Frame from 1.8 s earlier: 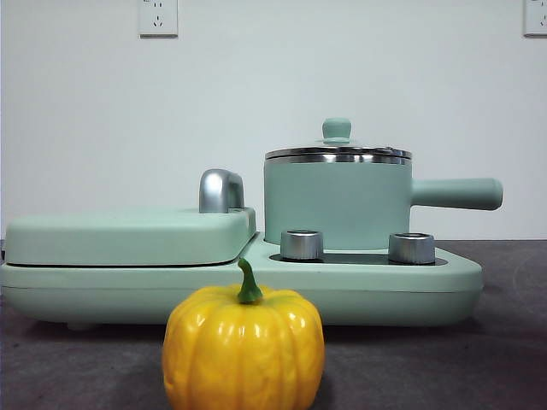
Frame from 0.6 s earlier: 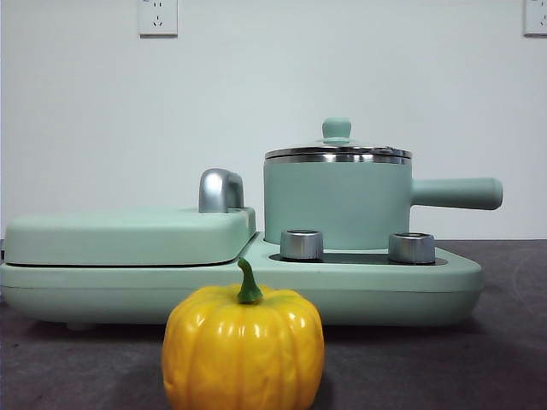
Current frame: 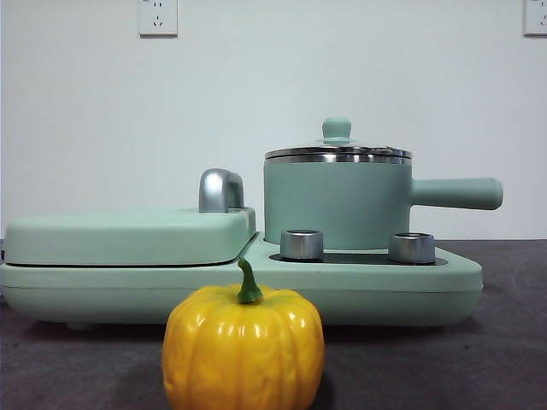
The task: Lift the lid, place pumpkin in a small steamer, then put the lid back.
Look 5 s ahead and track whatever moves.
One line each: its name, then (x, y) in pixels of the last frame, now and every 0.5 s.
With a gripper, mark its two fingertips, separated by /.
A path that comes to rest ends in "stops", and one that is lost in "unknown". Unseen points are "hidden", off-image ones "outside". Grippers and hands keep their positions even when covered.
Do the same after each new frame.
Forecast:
left gripper: outside (4, 17)/(11, 11) (38, 34)/(56, 26) (75, 36)/(101, 26) (142, 39)/(171, 27) (243, 74)/(270, 62) (290, 86)/(318, 75) (328, 104)/(356, 95) (329, 128)/(357, 122) (334, 136)/(354, 132) (337, 132)/(352, 130)
right gripper: outside (517, 12)/(523, 18) (480, 45)/(496, 50) (451, 56)/(476, 60) (439, 32)/(466, 40) (433, 20)/(462, 30) stops

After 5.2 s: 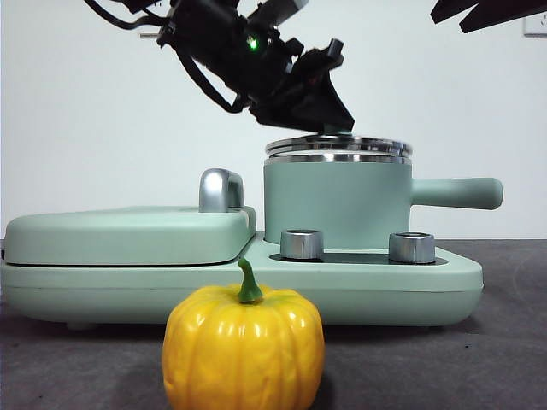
glass lid with green knob: (338, 140) (317, 78) (213, 73) (122, 73) (73, 59) (71, 61) (70, 62) (63, 62) stops
yellow toy pumpkin: (244, 348) (244, 348) (244, 348) (244, 348) (244, 348) (244, 348) (243, 349) (253, 347) (322, 292) (398, 133) (434, 28)
left gripper: (337, 131)/(352, 128) (315, 60)/(330, 57) (218, 53)/(234, 51) (133, 54)/(150, 53) (83, 39)/(98, 37) (82, 42)/(97, 39) (81, 42)/(96, 39) (75, 43)/(91, 40) stops
right gripper: (433, 20)/(462, 30) (433, 21)/(462, 30) (436, 27)/(465, 37) (432, 38)/(466, 52) (375, 61)/(397, 82) (296, 164)/(322, 174) (223, 259)/(266, 243) (227, 341)/(274, 311) (296, 266)/(350, 251) (365, 94)/(431, 101) (400, 0)/(467, 1)

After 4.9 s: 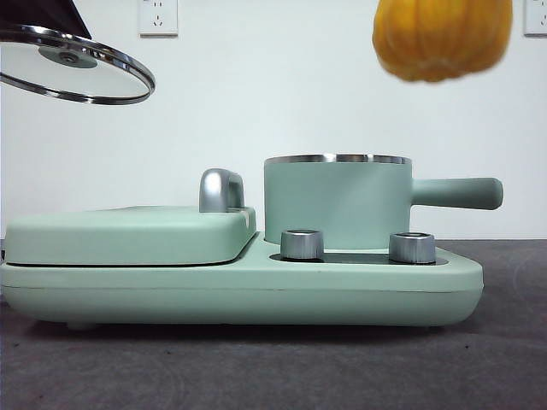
glass lid with green knob: (64, 62) (64, 62) (64, 62) (64, 62) (65, 61) (67, 57) (67, 57) (67, 57) (67, 57) (68, 57) (101, 45)
yellow toy pumpkin: (443, 27) (400, 31) (353, 87) (331, 138) (330, 170) (329, 209) (327, 212) hidden hidden hidden hidden
left gripper: (75, 43)/(91, 40) (75, 43)/(91, 40) (75, 43)/(91, 40) (75, 42)/(91, 40) (76, 41)/(91, 38) (79, 37)/(94, 34) (79, 37)/(94, 34) (79, 37)/(94, 34) (79, 37)/(94, 34) (79, 36)/(95, 34) (107, 17)/(124, 15)
right gripper: (409, 0)/(474, 0) (368, 1)/(438, 7) (325, 68)/(382, 70) (303, 123)/(354, 121) (299, 156)/(347, 155) (299, 199)/(346, 197) (292, 198)/(346, 198) (294, 140)/(341, 144) (327, 97)/(375, 105) (419, 110)/(471, 112) (489, 81)/(543, 85)

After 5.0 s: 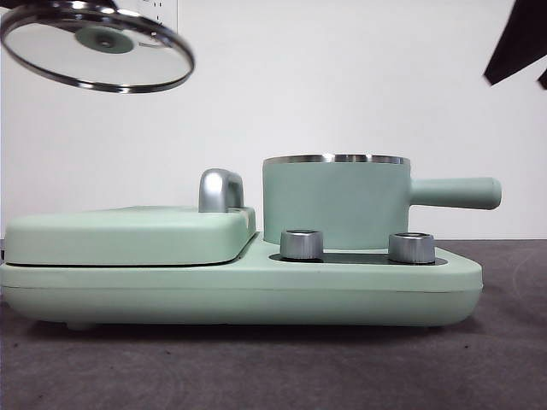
glass lid with green knob: (97, 45) (177, 47) (242, 67) (288, 94) (314, 114) (331, 132) (331, 137) (334, 140) stops
left gripper: (104, 17)/(121, 15) (181, 18)/(197, 16) (242, 42)/(257, 38) (285, 73)/(300, 68) (310, 96)/(325, 91) (327, 117)/(342, 112) (328, 124)/(343, 119) (332, 128)/(348, 124) (337, 129)/(352, 125) stops
right gripper: (488, 82)/(543, 86) (510, 53)/(545, 60) stops

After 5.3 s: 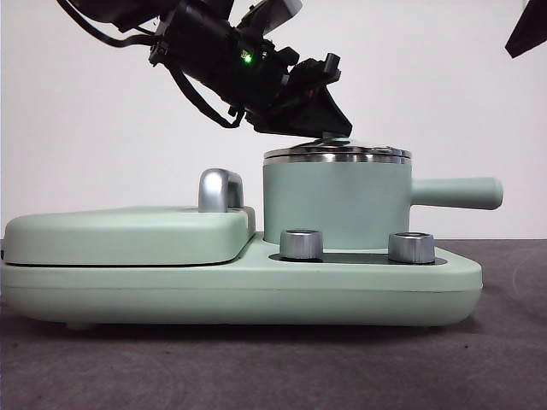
left gripper: (336, 136)/(351, 132) (335, 136)/(352, 133) (326, 135)/(351, 127) (296, 124)/(327, 110) (227, 142)/(259, 122) (149, 132)/(183, 112) (66, 122)/(102, 102) (5, 112)/(38, 96) (16, 104)/(23, 97) outside outside
right gripper: (509, 55)/(545, 61) (509, 55)/(545, 61) (509, 55)/(545, 61) (508, 55)/(545, 62) (501, 56)/(545, 66) (451, 92)/(501, 104) (401, 118)/(448, 133) (382, 104)/(423, 123) (391, 100)/(397, 107) stops

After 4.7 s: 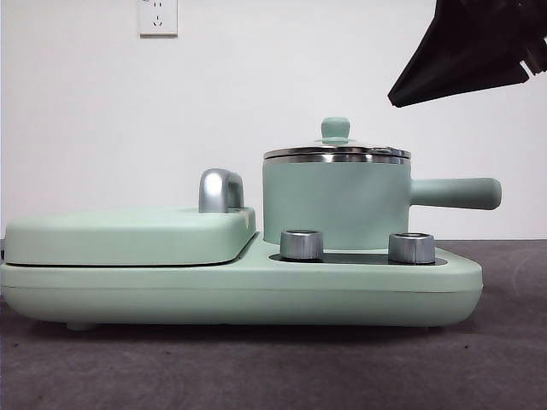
right gripper: (391, 100)/(397, 107) (391, 99)/(397, 106) (391, 99)/(397, 106) (406, 98)/(412, 105) (474, 93)/(480, 99) (514, 90)/(520, 96) outside outside outside outside outside

